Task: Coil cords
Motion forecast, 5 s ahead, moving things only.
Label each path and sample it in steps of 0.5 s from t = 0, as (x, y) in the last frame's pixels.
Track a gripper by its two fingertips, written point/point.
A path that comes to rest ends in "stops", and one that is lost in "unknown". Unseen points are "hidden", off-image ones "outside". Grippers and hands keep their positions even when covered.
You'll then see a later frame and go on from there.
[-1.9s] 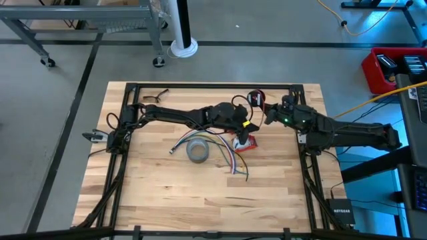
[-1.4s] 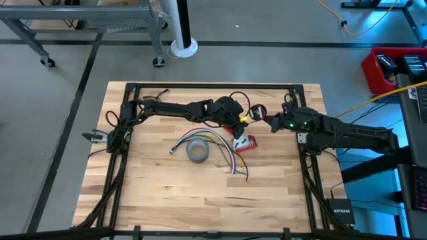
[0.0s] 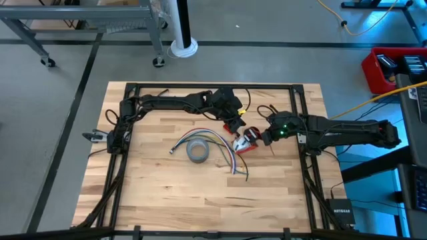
black spool of red wire: (252, 135) (251, 129) (252, 118) (255, 105) (255, 102) (255, 99) (254, 100) (253, 109) (252, 118) (252, 123) (252, 127)
robot's left gripper: (245, 124)/(245, 124) (243, 129)/(243, 129) (247, 142)/(246, 146) (257, 121)/(259, 127) (259, 122)/(261, 128) (260, 121)/(262, 127) (260, 121)/(262, 125) (252, 126)/(252, 126) (240, 122)/(240, 122) (240, 122)/(240, 123) (244, 124)/(244, 124)
robot's right gripper: (258, 138)/(258, 138) (257, 134)/(257, 134) (258, 124)/(258, 124) (259, 108)/(259, 108) (259, 103)/(260, 103) (259, 103)/(259, 103) (257, 103)/(257, 103) (255, 110)/(255, 110) (257, 122)/(257, 122) (257, 131)/(257, 131) (257, 131)/(257, 131)

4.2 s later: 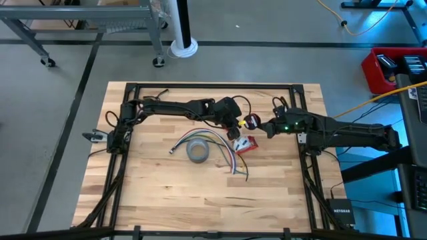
black spool of red wire: (252, 121) (252, 125) (253, 129) stops
robot's left gripper: (240, 122)/(240, 123) (244, 122)/(244, 122) (243, 120)/(243, 121) (246, 123)/(246, 124) (247, 125)/(247, 125) (247, 126)/(247, 127) (247, 127)/(247, 128) (246, 128)/(246, 128) (246, 126)/(247, 129) (249, 129)/(249, 131) (249, 131)/(249, 131)
robot's right gripper: (257, 126)/(257, 126) (257, 131)/(257, 131) stops

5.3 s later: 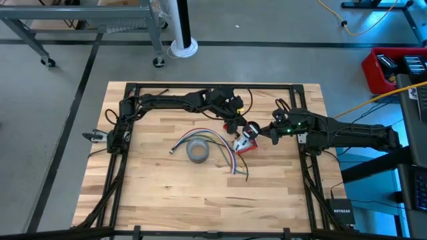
black spool of red wire: (251, 130) (252, 128) (253, 129) (238, 116) (224, 104) (209, 91) (195, 96) (182, 100) (176, 101) (184, 102) (187, 110)
robot's left gripper: (248, 126)/(248, 126) (248, 126)/(248, 126) (247, 127)/(247, 127) (246, 120)/(246, 120) (224, 100)/(224, 100) (203, 89)/(203, 89) (183, 86)/(183, 86) (174, 97)/(174, 97) (170, 98)/(170, 98) (180, 101)/(180, 101) (182, 107)/(182, 107)
robot's right gripper: (256, 132)/(256, 132) (260, 126)/(260, 126) (262, 123)/(263, 122) (271, 119)/(271, 118) (284, 118)/(283, 117) stops

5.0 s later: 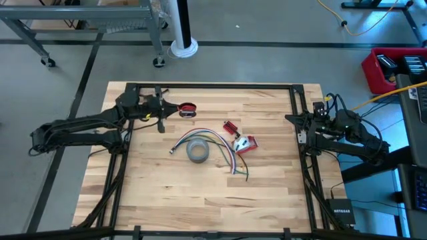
black spool of red wire: (187, 110) (187, 112) (187, 113) (196, 113) (205, 113) (208, 114) (207, 116) (206, 118) (203, 113) (201, 107) (200, 108)
robot's left gripper: (182, 107)/(182, 107) (183, 110)/(183, 110) (182, 110)/(182, 110) (191, 114)/(191, 114) (201, 111)/(201, 111) (201, 119)/(201, 119) (201, 118)/(201, 118) (198, 120)/(198, 120) (197, 122)/(198, 123) (196, 126)/(197, 127) (193, 129)/(194, 130)

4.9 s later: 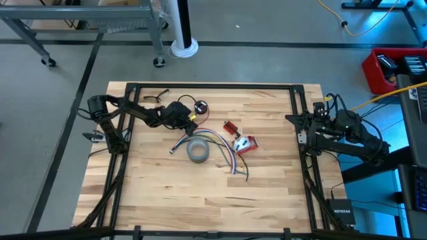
robot's left gripper: (193, 129)/(194, 130) (181, 133)/(182, 134) (176, 130)/(177, 131) (176, 126)/(176, 127) (171, 126)/(171, 128) (168, 128)/(168, 130) (166, 133)/(165, 135) stops

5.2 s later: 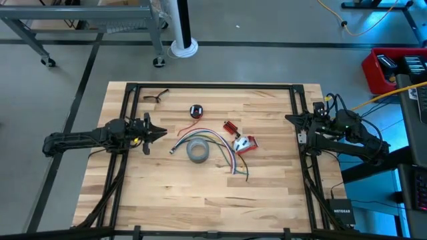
robot's right gripper: (285, 117)/(285, 117) (285, 117)/(285, 117) (280, 121)/(280, 120) (274, 126)/(274, 125) (271, 130)/(271, 129) stops

